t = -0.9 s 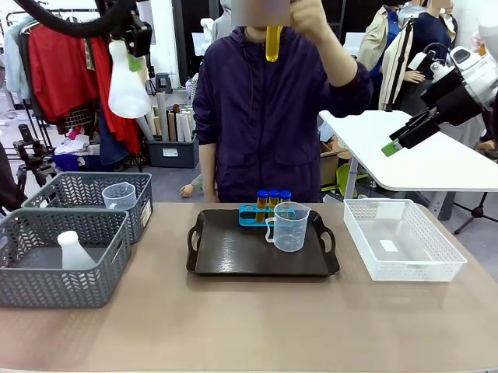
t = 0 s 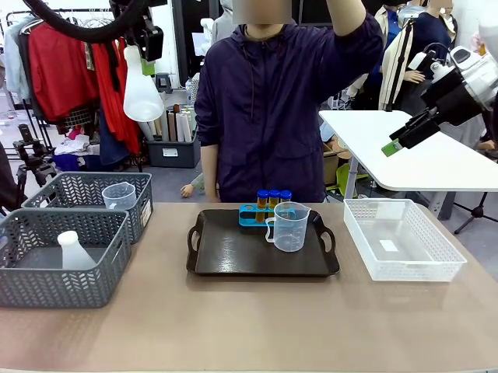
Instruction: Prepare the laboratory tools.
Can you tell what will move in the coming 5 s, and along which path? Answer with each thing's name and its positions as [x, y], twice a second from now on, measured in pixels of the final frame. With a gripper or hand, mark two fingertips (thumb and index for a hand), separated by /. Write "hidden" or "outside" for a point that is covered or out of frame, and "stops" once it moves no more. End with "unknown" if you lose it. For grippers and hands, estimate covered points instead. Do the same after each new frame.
translucent white conical flask: [142, 85] [172, 123] [194, 155] [206, 186] [211, 197] [212, 191] [210, 184] [212, 185] [214, 187] [220, 197] [226, 208]
blue-capped test tube of amber liquid: hidden hidden [264, 18] [251, 87] [242, 150] [245, 190] [248, 204] stops
left gripper: [149, 74]/[150, 70] [177, 110]/[178, 106] [197, 144]/[197, 138] [208, 174]/[208, 169] [213, 185]/[213, 179] [214, 178]/[214, 173] [212, 171]/[212, 165] [214, 173]/[214, 167] [216, 175]/[216, 170] [223, 186]/[223, 181] [231, 200]/[231, 194]
human hand on the left: [219, 203]/[214, 211] [219, 203]/[214, 211] [219, 203]/[214, 211] [219, 203]/[214, 211] [221, 203]/[216, 211] [222, 202]/[217, 210] [222, 201]/[219, 209] [226, 198]/[222, 207] [229, 196]/[226, 205] [225, 195]/[222, 204] [219, 195]/[217, 204]
human hand on the right: outside outside outside [252, 68]/[245, 63] [246, 135]/[240, 131] [248, 176]/[240, 175] [257, 190]/[250, 193] [287, 195]/[286, 200] [317, 200]/[322, 207] [318, 200]/[324, 208] [313, 200]/[318, 207]

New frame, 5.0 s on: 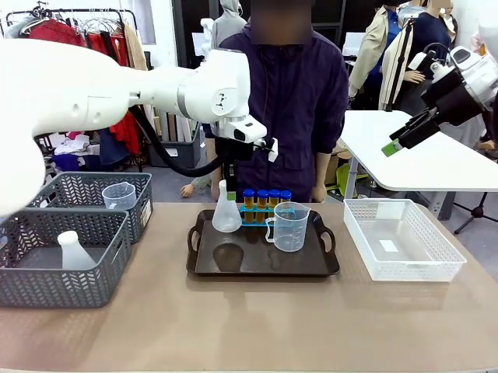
translucent white conical flask: [226, 208] [229, 216] [233, 223] [235, 229] stops
left gripper: [231, 200]/[231, 194] [234, 207]/[234, 201] [238, 215]/[238, 208] [240, 218]/[240, 211] [240, 205]/[240, 195] [240, 195]/[241, 182] [242, 193]/[243, 181] [244, 192]/[245, 179] [247, 170]/[247, 159] [238, 137]/[240, 129] [212, 116]/[215, 109]

